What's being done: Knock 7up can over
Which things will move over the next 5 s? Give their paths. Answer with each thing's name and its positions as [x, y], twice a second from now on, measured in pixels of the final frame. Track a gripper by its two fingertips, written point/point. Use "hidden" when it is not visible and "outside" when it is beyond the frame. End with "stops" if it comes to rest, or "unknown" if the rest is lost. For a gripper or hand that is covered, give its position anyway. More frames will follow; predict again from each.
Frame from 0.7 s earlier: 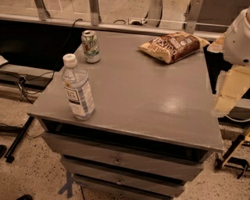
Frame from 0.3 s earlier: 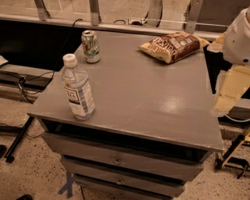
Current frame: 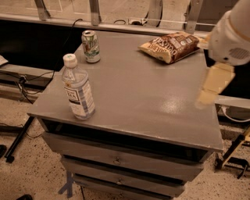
green and white 7up can: [91, 46] [91, 46] [91, 46] [91, 46] [91, 46] [90, 47] [89, 47] [100, 40] [118, 36] [134, 40] [138, 55]
robot gripper with yellow fingers: [200, 105]/[198, 45] [157, 86]/[162, 44] [126, 74]/[136, 43] [101, 65]/[116, 42] [87, 59]/[102, 40] [81, 54]/[93, 39] [79, 48]/[86, 41] [92, 40]/[98, 33] [110, 38]/[116, 30] [126, 44]/[131, 34] [132, 61]/[135, 49]

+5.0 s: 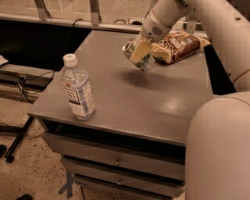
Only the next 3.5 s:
green and white 7up can: [138, 55] [137, 65] [133, 70] [128, 73] [125, 75] stops
robot gripper with yellow fingers: [132, 61]/[135, 49] [131, 71]/[133, 59] [130, 78]/[129, 61] [129, 82]/[125, 59] [133, 80]/[127, 50] [150, 74]/[145, 44] [176, 68]/[172, 34] [196, 63]/[193, 27]

